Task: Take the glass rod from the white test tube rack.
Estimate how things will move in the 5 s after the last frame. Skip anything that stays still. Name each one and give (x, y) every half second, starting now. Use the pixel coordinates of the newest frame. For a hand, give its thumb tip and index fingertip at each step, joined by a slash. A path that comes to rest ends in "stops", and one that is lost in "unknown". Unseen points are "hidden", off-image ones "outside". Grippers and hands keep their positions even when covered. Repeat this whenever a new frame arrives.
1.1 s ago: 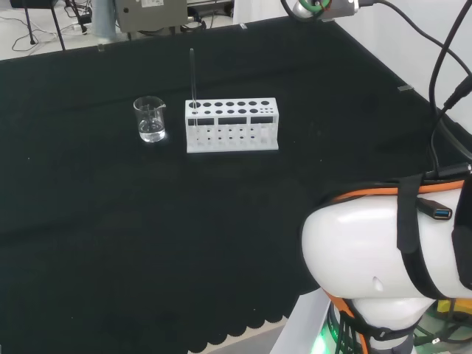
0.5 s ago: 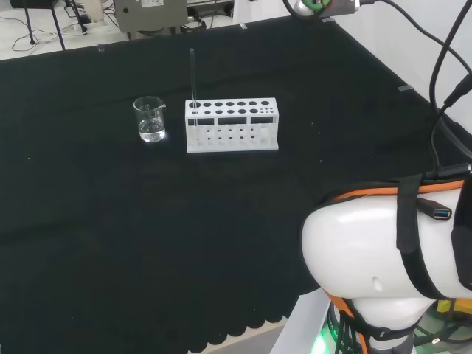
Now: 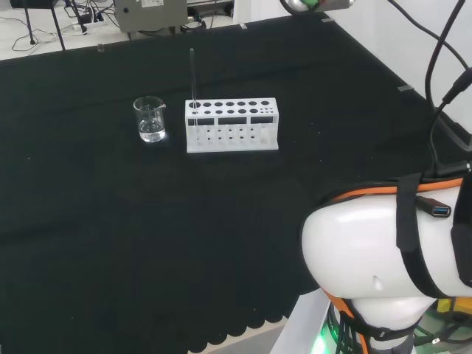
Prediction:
white robot hand: outside outside outside outside outside outside outside (186, 18)/(190, 2) (184, 30)/(187, 10) (182, 44)/(185, 23) (184, 55)/(187, 37)

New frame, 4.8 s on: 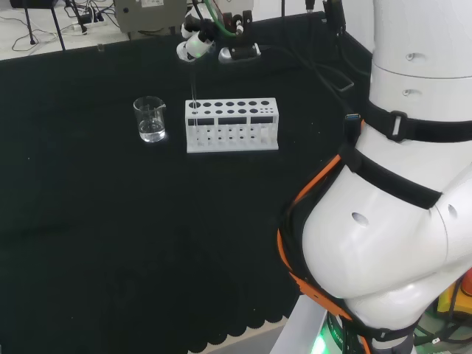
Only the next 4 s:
clear glass rod: (195, 97) (195, 97) (195, 97) (194, 97) (194, 97) (194, 77) (195, 60) (197, 51) (198, 46)
white robot hand: (182, 52)/(186, 33) (186, 59)/(190, 42) (188, 64)/(191, 50) (188, 67)/(188, 55) (188, 69)/(185, 61) (187, 49)/(184, 40) (189, 34)/(187, 23) (191, 20)/(189, 10) (192, 12)/(191, 3)

